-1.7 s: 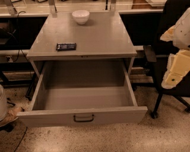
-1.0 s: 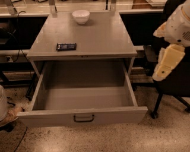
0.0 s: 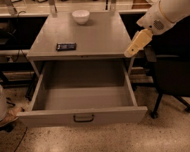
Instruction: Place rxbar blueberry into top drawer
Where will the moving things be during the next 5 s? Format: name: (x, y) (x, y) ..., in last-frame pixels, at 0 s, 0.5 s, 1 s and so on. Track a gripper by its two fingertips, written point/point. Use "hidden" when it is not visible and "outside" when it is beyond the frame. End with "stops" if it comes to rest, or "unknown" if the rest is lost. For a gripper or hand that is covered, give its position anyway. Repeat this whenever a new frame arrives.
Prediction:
robot gripper: (127, 56)/(129, 48) (127, 56)/(129, 49) (114, 54)/(116, 47) (90, 51)/(92, 44) (75, 49)/(77, 43) (67, 49)/(69, 43) (67, 49)/(69, 43) (66, 49)/(68, 43) (66, 50)/(68, 43) (65, 51)/(67, 44) (64, 52)/(66, 45)

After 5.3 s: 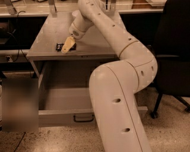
dark blue snack bar: (66, 47) (66, 46) (67, 43) (69, 41) (71, 43) (72, 50) (69, 64) (71, 70) (73, 72) (74, 72) (76, 73)
robot gripper: (63, 52)/(65, 45) (64, 49)/(65, 45) (65, 46)/(66, 42) (66, 43)/(67, 40) (68, 46)/(69, 42) (68, 52)/(70, 49) (65, 67)/(67, 64) (68, 73)/(69, 69) (69, 75)/(71, 71) (70, 75)/(72, 71) (71, 75)/(73, 72)

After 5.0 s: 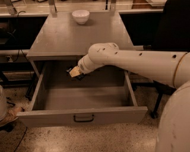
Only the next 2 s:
dark blue snack bar: (76, 73) (79, 78) (82, 83) (85, 85) (88, 85)
robot gripper: (71, 75)/(73, 72) (75, 80)/(76, 77) (78, 85)/(80, 82) (81, 86)/(82, 83) (83, 87)/(85, 83)

